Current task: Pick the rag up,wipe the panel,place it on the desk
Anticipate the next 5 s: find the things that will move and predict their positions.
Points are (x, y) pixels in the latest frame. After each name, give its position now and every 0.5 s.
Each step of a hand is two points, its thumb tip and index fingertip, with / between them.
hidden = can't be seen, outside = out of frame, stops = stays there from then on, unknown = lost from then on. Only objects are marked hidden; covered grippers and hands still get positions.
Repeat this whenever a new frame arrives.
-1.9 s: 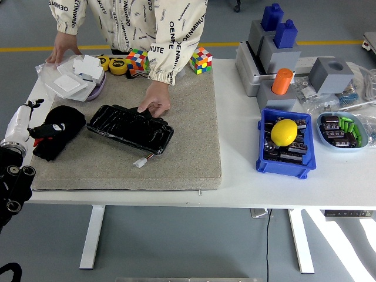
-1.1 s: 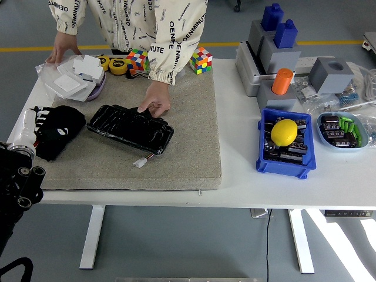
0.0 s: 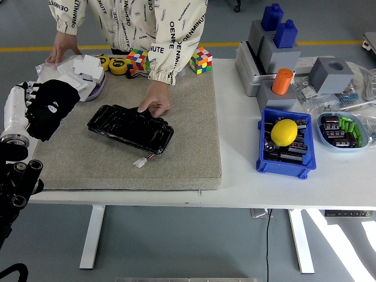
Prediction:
black rag with red tag: (52, 109) (86, 109) (93, 115) (116, 120) (146, 135) (153, 137) (130, 127) (102, 119) (87, 117) (110, 122) (140, 132)
white and black robot hand: (58, 105)/(46, 85) (94, 106)/(83, 85) (100, 111)/(92, 90) (123, 119)/(115, 98) (156, 136)/(150, 113) (161, 139)/(157, 115) (137, 127)/(130, 105) (108, 116)/(98, 96) (94, 114)/(82, 95) (118, 121)/(109, 99) (148, 133)/(142, 110)

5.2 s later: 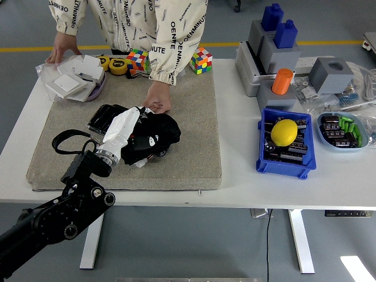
black rag with red tag: (150, 137) (136, 125) (103, 115) (85, 113) (99, 116) (134, 127) (153, 139) (138, 130) (101, 117) (86, 116) (106, 120)
white and black robot hand: (159, 139)/(154, 115) (143, 125)/(136, 103) (109, 112)/(100, 91) (91, 110)/(80, 91) (105, 113)/(96, 93) (141, 127)/(136, 104) (162, 141)/(159, 117) (146, 130)/(140, 107) (108, 115)/(98, 94) (93, 113)/(82, 94) (113, 118)/(105, 97)

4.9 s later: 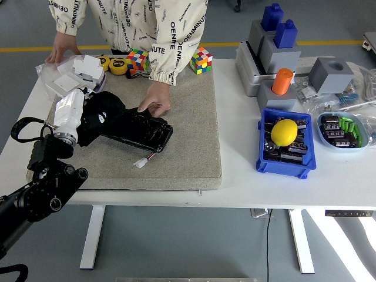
black rag with red tag: (99, 118) (137, 130) (153, 136) (123, 122) (87, 114) (64, 114) (55, 129) (53, 132) stops
white and black robot hand: (106, 115)/(97, 95) (144, 130)/(139, 107) (161, 137)/(157, 113) (130, 122)/(123, 99) (95, 110)/(84, 91) (70, 110)/(58, 93) (64, 124)/(48, 104) (64, 111)/(35, 91) (31, 64)/(13, 78) (8, 59)/(2, 74) (2, 57)/(0, 72)

